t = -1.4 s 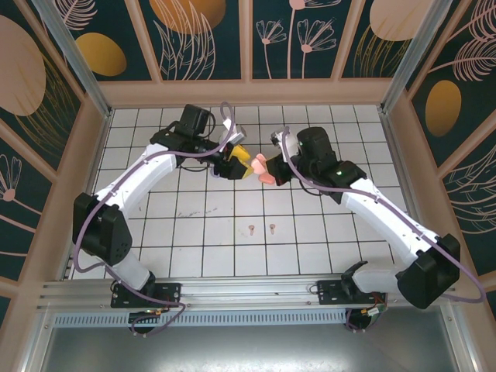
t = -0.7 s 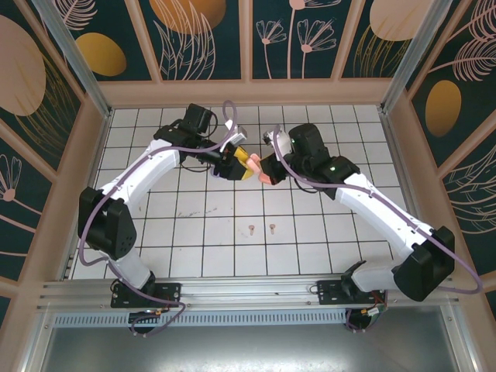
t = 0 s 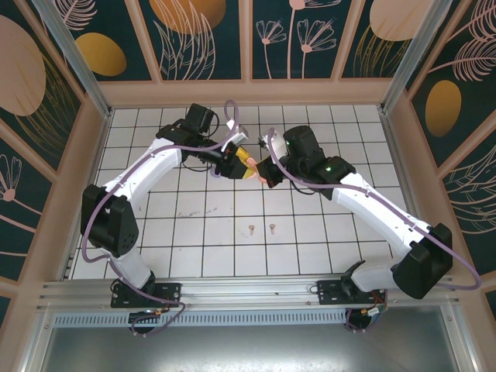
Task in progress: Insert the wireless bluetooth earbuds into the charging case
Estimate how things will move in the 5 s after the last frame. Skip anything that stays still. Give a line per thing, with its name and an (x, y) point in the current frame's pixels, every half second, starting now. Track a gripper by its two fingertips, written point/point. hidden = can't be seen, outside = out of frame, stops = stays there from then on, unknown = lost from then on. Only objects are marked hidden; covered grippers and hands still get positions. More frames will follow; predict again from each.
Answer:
round pink charging case: (253, 164) (254, 164) (254, 164) (253, 161) (232, 144) (214, 134) (198, 127) (196, 128) (196, 128) (196, 128) (202, 137)
robot's left gripper: (252, 163)/(253, 172) (252, 163)/(253, 172) (251, 164)/(251, 170) (252, 167)/(252, 169) (232, 145)/(234, 149) (205, 129)/(209, 132) (199, 130)/(203, 133) stops
robot's right gripper: (258, 166)/(258, 166) (259, 165)/(260, 165) (261, 164)/(261, 164) (258, 162)/(271, 154) (264, 189)/(278, 187) (255, 213)/(268, 214) (246, 221)/(257, 222) (249, 225)/(256, 225) (249, 225)/(256, 225) (246, 228)/(253, 228) (249, 227)/(252, 227)

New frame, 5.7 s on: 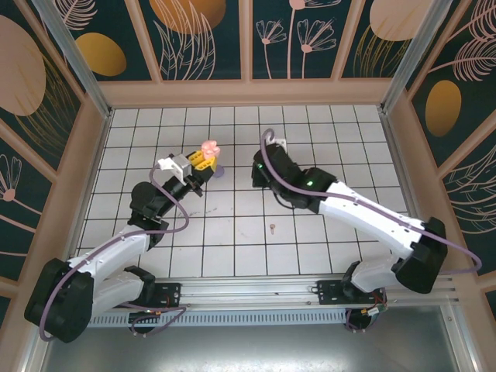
round pink charging case: (210, 150) (220, 154) (229, 157) (233, 158) (233, 158) (234, 158) (234, 159) (234, 159) (234, 159) (233, 156) (233, 153)
robot's left gripper: (210, 153)/(214, 157) (223, 166)/(226, 170) (232, 161)/(234, 166) (233, 160)/(235, 165) (234, 160)/(236, 165) (235, 161)/(237, 166) (235, 161)/(237, 166) (236, 162)/(238, 168) (236, 162)/(238, 167) (234, 159)/(236, 164) (232, 156)/(234, 161)
robot's right gripper: (258, 167)/(262, 167) (251, 138)/(254, 137) (237, 146)/(240, 144) (235, 151)/(237, 149) (233, 152)/(235, 150) (235, 151)/(236, 150) (234, 154)/(236, 153) (233, 156)/(234, 155) (226, 158)/(233, 152) (227, 148)/(246, 135) (242, 127)/(258, 121)

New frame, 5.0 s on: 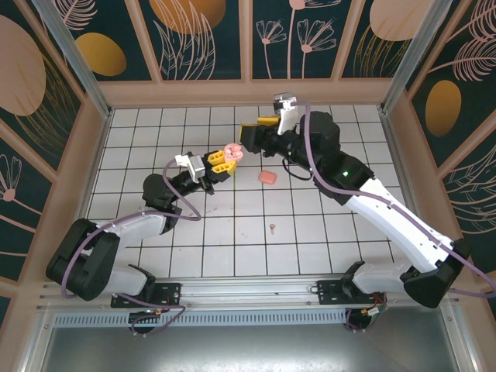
round pink charging case: (233, 153) (233, 156) (233, 157) (232, 154) (225, 149) (220, 150) stops
pink earbud: (232, 156) hidden hidden (230, 155) (224, 152) (218, 153) stops
robot's left gripper: (232, 156)/(234, 161) (232, 158)/(235, 163) (233, 159)/(235, 163) (233, 157)/(235, 162) (226, 153)/(229, 157) (220, 154)/(223, 158) stops
robot's right gripper: (241, 127)/(258, 121) (234, 136)/(234, 136) (225, 149)/(226, 148) (232, 152)/(236, 150) (262, 161)/(276, 162) (268, 213)/(283, 214) (268, 221)/(278, 221) (267, 223)/(276, 223) (267, 223)/(276, 223) (268, 225)/(275, 225) (271, 216)/(274, 217)

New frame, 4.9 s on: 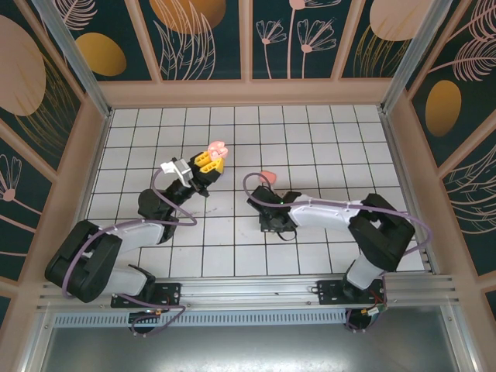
round pink charging case: (217, 151) (224, 154) (230, 156) (232, 153) (233, 154) (233, 154) (234, 155) (235, 156) (237, 157) (241, 158) (246, 162)
pink earbud: (215, 154) (222, 157) (228, 159) (230, 157) (231, 157) (231, 157) hidden hidden hidden (237, 161) hidden
robot's left gripper: (218, 154)/(221, 158) (221, 161)/(224, 166) (230, 159)/(233, 164) (233, 157)/(235, 162) (233, 157)/(236, 162) (234, 157)/(236, 162) (234, 157)/(236, 162) (234, 156)/(236, 161) (235, 157)/(237, 162) (241, 162)/(243, 166) (245, 165)/(248, 167)
robot's right gripper: (271, 223)/(274, 223) (267, 146)/(271, 146) (250, 129)/(253, 129) (238, 142)/(240, 142) (236, 144)/(238, 144) (236, 146)/(238, 145) (235, 147)/(241, 146) (230, 149)/(245, 145) (238, 123)/(245, 122) (243, 150)/(243, 150) (289, 168)/(295, 170)

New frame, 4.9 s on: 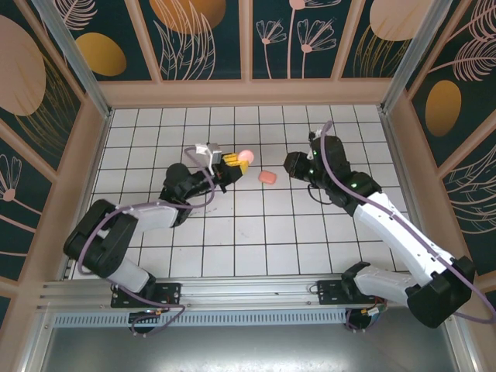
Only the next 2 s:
round pink charging case: (246, 157) (246, 176) (246, 180) stops
robot's left gripper: (244, 158)/(246, 161) (245, 179)/(248, 179) (235, 178)/(253, 176) (163, 152)/(192, 154) (136, 177)/(164, 175)
robot's right gripper: (288, 159)/(292, 160) (293, 167)/(301, 170) (297, 157)/(315, 164) (338, 155)/(365, 166) (342, 174)/(367, 182)

